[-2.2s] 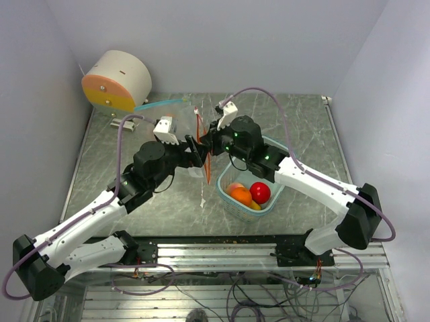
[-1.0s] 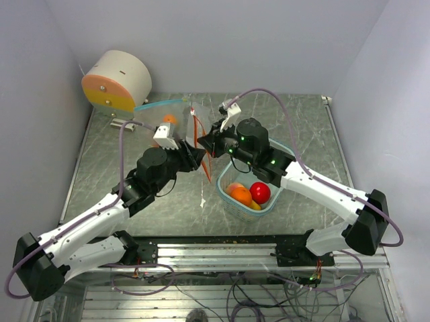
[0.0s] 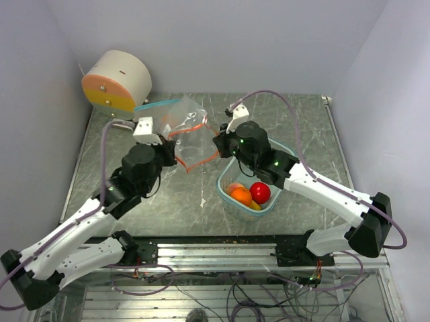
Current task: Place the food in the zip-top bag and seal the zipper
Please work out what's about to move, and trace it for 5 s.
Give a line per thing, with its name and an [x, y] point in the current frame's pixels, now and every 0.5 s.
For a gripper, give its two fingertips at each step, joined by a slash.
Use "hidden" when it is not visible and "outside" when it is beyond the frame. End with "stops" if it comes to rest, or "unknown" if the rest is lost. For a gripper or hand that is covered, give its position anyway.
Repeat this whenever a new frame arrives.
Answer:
clear zip-top bag with orange zipper: [189, 132] [187, 143] [189, 160] [190, 162] [188, 158] [188, 159] [190, 161] [197, 156] [199, 155] [193, 163] [194, 167]
orange: [241, 197] [241, 197] [241, 197] [241, 197] [241, 197] [246, 197] [241, 175] [213, 176] [210, 156] hidden hidden
robot's left gripper: [173, 140]/[174, 140] [161, 146]/[161, 146] [175, 166]/[176, 167] [172, 165]/[173, 165] [169, 163]/[170, 163] [170, 164]/[171, 164] [173, 165]/[173, 165] [183, 163]/[184, 163] [187, 161]/[188, 161] [184, 164]/[185, 164] [179, 167]/[180, 167]
robot's right gripper: [214, 138]/[214, 138] [212, 155]/[212, 155] [200, 169]/[213, 160] [225, 159]/[248, 152] [231, 186]/[253, 181] [235, 195]/[249, 192] [232, 171]/[246, 164] [202, 181]/[207, 168] [199, 156]/[212, 148] [194, 162]/[213, 150] [226, 166]/[248, 160]

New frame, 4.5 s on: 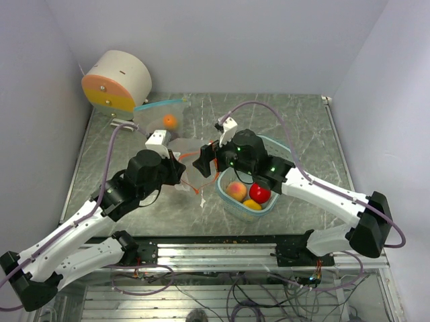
clear zip-top bag with orange zipper: [192, 164] [195, 167] [197, 170] [192, 166] [183, 164] [185, 167] [185, 167] [186, 166] [187, 166] [187, 170] [190, 169]
orange: hidden hidden [192, 182] [182, 184] [170, 181] [171, 184] [171, 184] [172, 183] [176, 181] [166, 190] [171, 190]
peach: [236, 192] [236, 192] [236, 191] [236, 192] [236, 192] [235, 190] [235, 186] [225, 166] [199, 163] [184, 180] [185, 173]
red apple: [260, 193] [258, 191] [257, 189] [259, 190] [260, 191] [263, 189] [262, 186] [264, 184] [260, 183] stops
robot's left gripper: [184, 165]/[184, 165] [179, 167]/[180, 167] [178, 168]/[178, 168] [178, 170]/[179, 171] [167, 169]/[168, 169] [167, 170]/[168, 170] [168, 170]/[168, 170] [171, 169]/[171, 169] [174, 168]/[174, 168] stops
robot's right gripper: [194, 162]/[213, 150] [229, 168]/[251, 163] [225, 180]/[244, 175] [227, 174]/[244, 164] [232, 183]/[252, 177] [229, 196]/[246, 190] [232, 189]/[246, 184] [220, 177]/[229, 166] [195, 173]/[203, 162] [194, 168]/[210, 154] [234, 172]/[256, 166]

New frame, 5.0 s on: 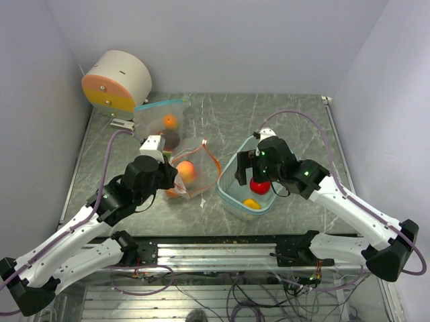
red apple: [260, 184] [265, 186] [268, 186] [267, 188] [257, 186] [234, 173] [210, 169] [201, 172] [187, 185] stops
light blue plastic basket: [255, 177] [259, 179] [259, 179] [258, 178] [261, 178] [261, 178] [261, 178] [261, 178] [261, 178] [261, 181] [262, 188]
robot's right gripper: [237, 174]/[259, 169] [245, 186]/[268, 183] [248, 179]/[271, 176] [252, 184]/[274, 181] [254, 192]/[272, 189] [239, 162]/[256, 157] [205, 177]/[215, 166] [199, 170]/[215, 157] [224, 161]/[246, 152] [242, 203]/[264, 197] [243, 214]/[255, 210]

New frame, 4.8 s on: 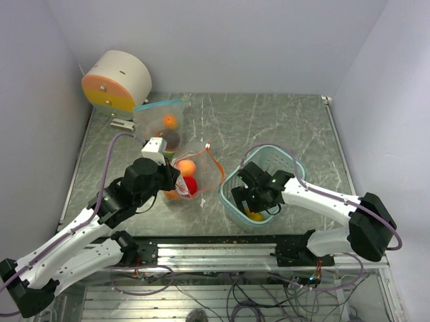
clear zip-top bag with orange zipper: [191, 172] [191, 172] [191, 172] [191, 172] [191, 173] [190, 174] [190, 174] [190, 174] [188, 179] [188, 185] [187, 190]
orange: [173, 191] [173, 191] [173, 191] [173, 191] [170, 192] [168, 192] [169, 192] [170, 192] [174, 196] [179, 206] [185, 216]
peach: [186, 170] [186, 170] [186, 170] [185, 170] [183, 171] [182, 172] [183, 172] [183, 172] [179, 179] [174, 194] [170, 208]
red apple: [187, 186] [187, 186] [187, 186] [187, 186] [185, 186] [184, 187] [184, 187] [185, 187] [187, 191] [192, 195] [197, 199]
yellow-green citrus fruit: [255, 214] [239, 198] [224, 182] [207, 171] [199, 171] [194, 171] [194, 171] [194, 171] [191, 175] [190, 184] [188, 193]
robot's left gripper: [178, 170]/[179, 170] [178, 170]/[178, 170] [178, 170]/[179, 170] [178, 170]/[179, 170] [177, 171]/[178, 171] [177, 171]/[178, 171] [177, 171]/[177, 171] [176, 170]/[178, 171] [138, 152]/[163, 163] [126, 150]/[152, 171] [159, 157]/[176, 184]
robot's right gripper: [241, 215]/[259, 209] [247, 191]/[258, 189] [232, 166]/[241, 161] [200, 168]/[207, 161] [196, 168]/[214, 155] [202, 153]/[220, 149] [202, 152]/[208, 151] [202, 149]/[202, 149] [191, 130]/[191, 130] [180, 136]/[180, 135] [183, 153]/[183, 153]

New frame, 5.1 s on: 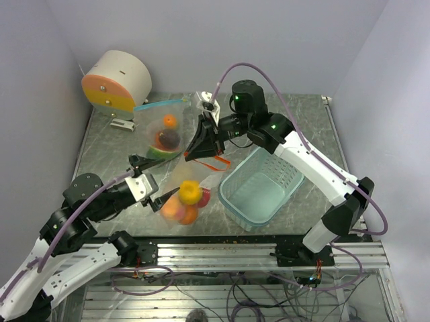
clear zip-top bag with orange zipper: [189, 190] [184, 184] [182, 190] [177, 187] [181, 189] [182, 189] [180, 187] [174, 190] [169, 188] [171, 189] [173, 189]
orange: [187, 214] [179, 197] [182, 210] [181, 202] [184, 207] [185, 209] [181, 204] [173, 210] [170, 208] [173, 209] [176, 210]
peach: [172, 208] [165, 190] [168, 205] [166, 199] [169, 203] [170, 205] [168, 201] [159, 207] [155, 205] [158, 206] [160, 207]
red apple: [200, 197] [196, 187] [196, 195] [194, 187] [196, 192] [196, 193] [194, 190] [186, 194] [183, 191] [186, 192] [188, 192]
yellow-green citrus fruit: [189, 192] [186, 185] [185, 190] [183, 186] [185, 189] [186, 190] [184, 187] [175, 191] [171, 189] [173, 189] [175, 189]
robot's left gripper: [165, 158]/[180, 186] [187, 155]/[197, 175] [192, 167]/[193, 167] [187, 165]/[188, 166] [189, 166]/[189, 166] [189, 166]/[189, 166] [188, 165]/[188, 166] [179, 166]/[179, 166] [176, 163]/[176, 164] stops
robot's right gripper: [184, 156]/[184, 156] [187, 162]/[187, 162] [187, 164]/[186, 162] [194, 165]/[191, 148] [187, 164]/[183, 149] [185, 162]/[182, 154] [184, 162]/[184, 162] [183, 164]/[183, 164] [188, 164]/[183, 149] [183, 161]/[178, 147] [177, 159]/[176, 158]

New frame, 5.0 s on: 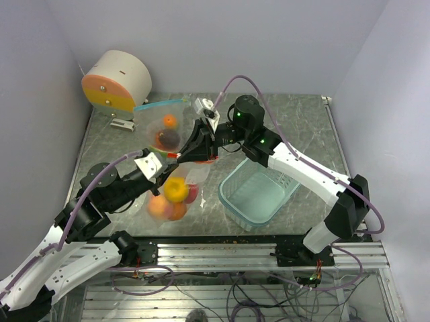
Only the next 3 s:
clear zip-top bag with orange zipper: [173, 189] [166, 189] [163, 187] [153, 181] [151, 176] [163, 168] [176, 157]
orange: [176, 210] [168, 209] [167, 209] [154, 203] [155, 199] [166, 189] [173, 186]
peach: [160, 207] [153, 205] [147, 205] [133, 197] [138, 200] [158, 188] [170, 170]
red apple: [188, 193] [180, 192] [177, 190] [166, 187] [160, 177] [170, 169] [181, 170]
yellow-green citrus fruit: [175, 189] [169, 189] [162, 187] [149, 182] [148, 178] [166, 168] [179, 150]
robot's left gripper: [178, 162]/[178, 162] [173, 163]/[174, 163] [158, 156]/[158, 156] [142, 151]/[142, 151] [140, 148]/[140, 149] [160, 145]/[163, 145] [158, 137]/[185, 141]
robot's right gripper: [177, 159]/[176, 158] [179, 162]/[179, 162] [188, 160]/[188, 160] [197, 158]/[197, 158] [198, 159]/[202, 144] [207, 143]/[223, 131] [214, 146]/[233, 140]

